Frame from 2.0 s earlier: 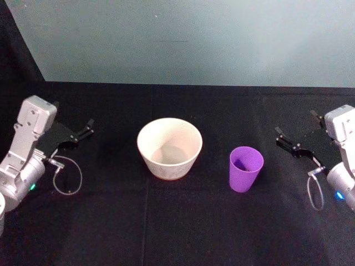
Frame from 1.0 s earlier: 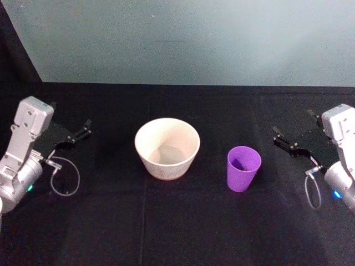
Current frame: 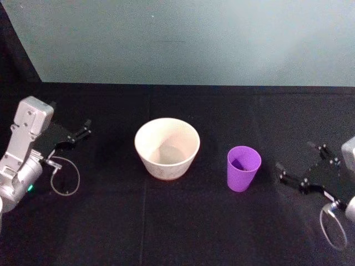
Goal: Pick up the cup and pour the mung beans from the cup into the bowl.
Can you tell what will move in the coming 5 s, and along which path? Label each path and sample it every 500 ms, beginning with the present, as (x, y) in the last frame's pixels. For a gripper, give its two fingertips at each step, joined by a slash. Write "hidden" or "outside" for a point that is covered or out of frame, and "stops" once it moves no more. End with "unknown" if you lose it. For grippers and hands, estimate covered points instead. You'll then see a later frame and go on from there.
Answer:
purple plastic cup: (243, 168) (243, 168) (243, 168) (243, 168) (243, 168) (246, 160) (250, 136) (251, 128) (252, 127) stops
robot's right gripper: (278, 166)/(307, 145) (257, 189)/(281, 164) (235, 185)/(258, 161) (228, 177)/(253, 156) (226, 175)/(250, 155) (228, 166)/(247, 152) (231, 137)/(251, 122) (233, 129)/(254, 115) stops

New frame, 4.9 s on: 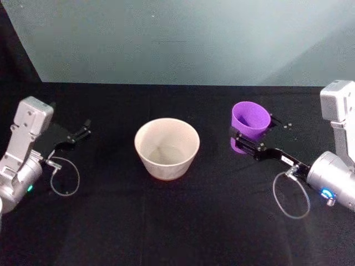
purple plastic cup: (249, 126) (249, 126) (249, 126) (249, 126) (249, 127) (248, 127) (248, 127) (228, 116) (206, 113) (191, 116) (188, 118)
green mung beans: hidden hidden hidden hidden hidden hidden hidden (229, 119) (213, 118) (199, 119) (193, 122)
robot's right gripper: (233, 130)/(253, 115) (233, 130)/(253, 115) (233, 130)/(253, 115) (233, 130)/(253, 115) (233, 130)/(253, 115) (233, 130)/(253, 115) (232, 131)/(252, 115) (219, 125)/(238, 103) (197, 126)/(207, 99) (189, 130)/(192, 103) (186, 130)/(184, 104)

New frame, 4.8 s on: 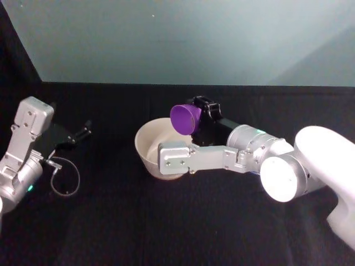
purple plastic cup: (189, 118) (187, 118) (185, 118) (183, 117) (181, 117) (180, 115) (179, 113) (187, 112) (204, 106) (223, 108) (235, 126)
green mung beans: (196, 120) (189, 124) (182, 127) (175, 137) (170, 148) (168, 153) stops
robot's right gripper: (188, 129)/(188, 103) (181, 131)/(177, 106) (180, 131)/(172, 109) (179, 129)/(169, 108) (179, 129)/(167, 109) (179, 127)/(165, 110) (180, 123)/(163, 110) (183, 123)/(178, 99) (191, 121)/(201, 94) (215, 113)/(234, 95) (222, 129)/(240, 118)

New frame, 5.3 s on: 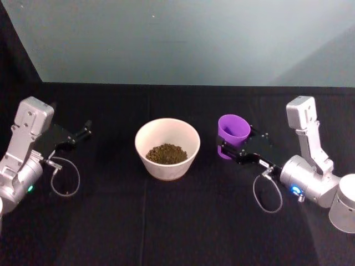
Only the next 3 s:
purple plastic cup: (232, 136) (234, 141) stops
robot's right gripper: (219, 138)/(236, 126) (220, 144)/(237, 131) (219, 142)/(244, 125) (239, 99)/(267, 83) (274, 99)/(306, 89) (272, 115)/(303, 106) (271, 115)/(302, 106)

